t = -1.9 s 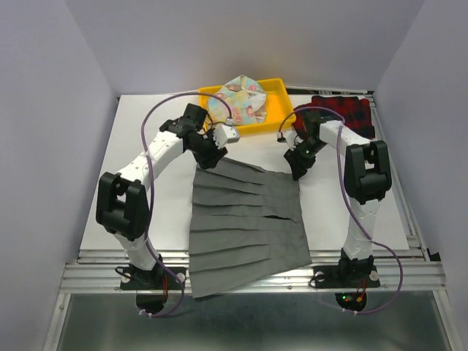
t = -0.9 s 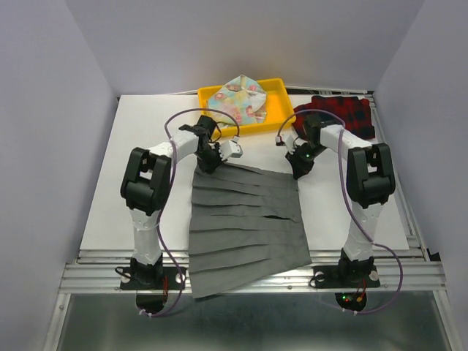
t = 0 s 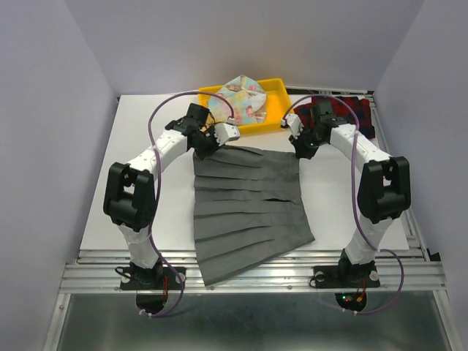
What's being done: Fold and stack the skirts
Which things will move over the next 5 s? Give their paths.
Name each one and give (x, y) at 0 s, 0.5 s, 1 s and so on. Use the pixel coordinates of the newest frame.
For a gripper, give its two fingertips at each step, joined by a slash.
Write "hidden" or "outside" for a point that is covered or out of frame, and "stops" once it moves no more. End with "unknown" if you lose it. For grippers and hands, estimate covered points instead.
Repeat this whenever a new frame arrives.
grey pleated skirt: (247, 207) (249, 219) (249, 219) (249, 215) (249, 207) (249, 199) stops
robot's left gripper: (212, 154)/(212, 154) (212, 176)/(216, 190) (218, 138)/(223, 152) (215, 166)/(217, 171) (210, 130)/(210, 130) (212, 153)/(212, 153) (217, 199)/(220, 219) (229, 193)/(234, 213) (246, 196)/(251, 214) (251, 199)/(256, 216) (250, 211)/(250, 211)
robot's right gripper: (298, 157)/(298, 157) (299, 168)/(299, 168) (300, 172)/(300, 172) (300, 171)/(300, 171) (297, 147)/(297, 147) (303, 151)/(303, 151) (308, 186)/(312, 170) (300, 179)/(310, 171) (304, 195)/(315, 197) (302, 197)/(308, 200) (303, 199)/(303, 199)

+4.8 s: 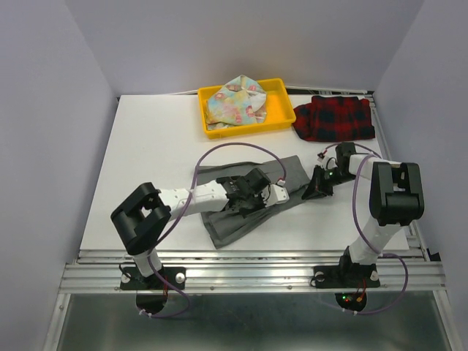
grey pleated skirt: (249, 196) (247, 196) (246, 195) (247, 196) (248, 197) (246, 195) (237, 182) (240, 184) (243, 189) (247, 199) (247, 199)
robot's left gripper: (252, 209)/(252, 210) (245, 213)/(245, 213) (247, 223)/(247, 223) (242, 201)/(245, 218) (217, 183)/(224, 192) (215, 190)/(220, 192) (218, 146)/(227, 152) (200, 169)/(207, 173) (204, 181)/(206, 182) (217, 167)/(224, 170) (189, 143)/(206, 157)
robot's right gripper: (303, 198)/(303, 198) (303, 198)/(303, 198) (303, 198)/(303, 198) (313, 180)/(323, 184) (288, 152)/(298, 150) (293, 192)/(300, 188) (260, 224)/(267, 218) (274, 181)/(282, 177) (272, 222)/(276, 220) (263, 220)/(267, 216) (234, 203)/(237, 202)

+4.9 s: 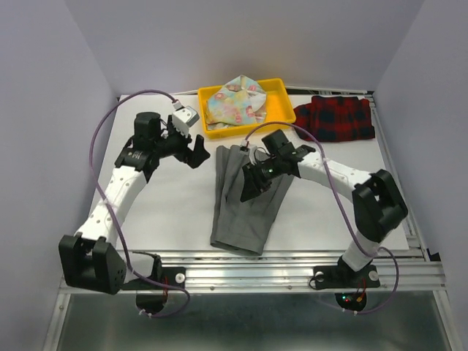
grey pleated skirt: (247, 199) (245, 199) (245, 199) (247, 199) (252, 199) (256, 198) (256, 199) (257, 202) (256, 202) (254, 199) (253, 206)
robot's left gripper: (192, 141)/(209, 154) (201, 183)/(206, 208) (205, 211)/(197, 229) (220, 206)/(208, 226) (249, 219)/(236, 241) (248, 232)/(238, 255) (248, 240)/(242, 256) (247, 246)/(247, 246) (248, 252)/(248, 252) (259, 228)/(259, 228) (250, 249)/(250, 249)
robot's right gripper: (240, 200)/(243, 198) (224, 218)/(226, 217) (225, 218)/(227, 217) (232, 215)/(234, 215) (235, 212)/(237, 213) (238, 217)/(240, 217) (238, 220)/(240, 221) (238, 220)/(241, 221) (250, 187)/(254, 189) (244, 209)/(247, 211) (236, 157)/(245, 153)

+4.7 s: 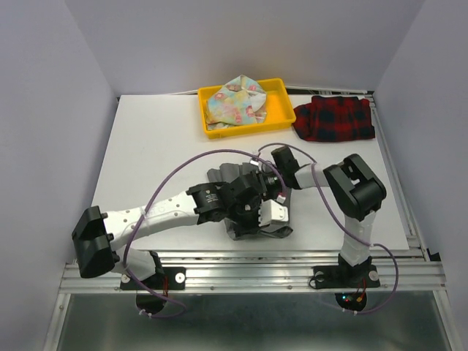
grey pleated skirt: (253, 199) (254, 211) (252, 218) (248, 223) (247, 221) (246, 220) (246, 219) (246, 218) (249, 204) (258, 185) (258, 185)
robot's left gripper: (257, 233)/(257, 233) (250, 249)/(250, 249) (258, 224)/(258, 224) (249, 203)/(249, 203) (246, 200)/(246, 200) (243, 203)/(243, 205) (234, 155)/(243, 172) (237, 202)/(241, 207) (241, 188)/(246, 190) (210, 109)/(230, 126) (193, 153)/(213, 169)
robot's right gripper: (241, 203)/(245, 205) (243, 165)/(253, 160) (247, 197)/(248, 196) (245, 208)/(245, 208) (245, 209)/(245, 209) (244, 185)/(247, 184) (277, 144)/(283, 142) (260, 214)/(265, 214) (266, 198)/(271, 200) (280, 165)/(296, 158) (298, 186)/(319, 182)

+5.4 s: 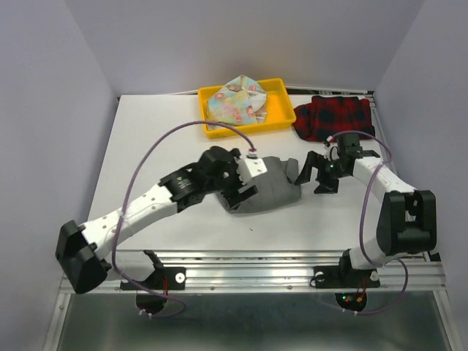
grey pleated skirt: (258, 185) (258, 185) (258, 185) (258, 185) (261, 187) (258, 190) (254, 191) (254, 189) (253, 188) (258, 178) (287, 155)
robot's left gripper: (236, 170)/(247, 193) (272, 188)/(275, 207) (279, 194)/(280, 212) (277, 199)/(278, 205) (276, 204)/(277, 207) (276, 205)/(276, 208) (275, 200)/(275, 203) (274, 200)/(274, 203) (274, 198)/(274, 201) (270, 188)/(272, 200) (241, 148)/(248, 162)
robot's right gripper: (295, 183)/(313, 191) (292, 181)/(304, 196) (291, 189)/(303, 203) (291, 190)/(303, 202) (286, 192)/(295, 203) (274, 192)/(280, 202) (281, 190)/(290, 200) (278, 192)/(288, 204) (267, 186)/(273, 196) (275, 182)/(277, 182) (304, 151)/(306, 150)

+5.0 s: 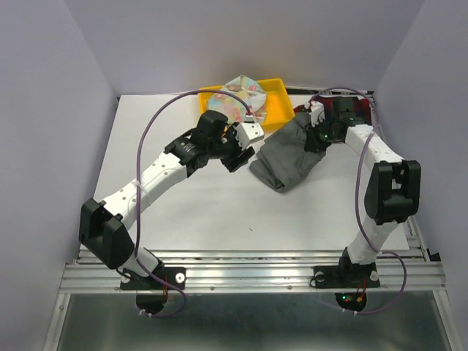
grey pleated skirt: (289, 153) (307, 123) (328, 107) (329, 112) (331, 113) stops
robot's left gripper: (241, 148)/(248, 162) (241, 151)/(248, 165) (243, 149)/(250, 162) (242, 149)/(250, 162) (232, 137)/(242, 148) (226, 131)/(237, 141) (212, 112)/(226, 119) (212, 113)/(225, 118) (220, 96)/(234, 102) (226, 109)/(232, 113) (234, 94)/(234, 94)
robot's right gripper: (306, 148)/(308, 147) (323, 115)/(324, 113) (346, 99)/(348, 99) (350, 116)/(352, 116) (354, 118)/(356, 119) (350, 114)/(367, 121) (355, 104)/(372, 106) (313, 114)/(318, 114) (315, 90)/(334, 90) (328, 93)/(350, 92) (326, 104)/(348, 104)

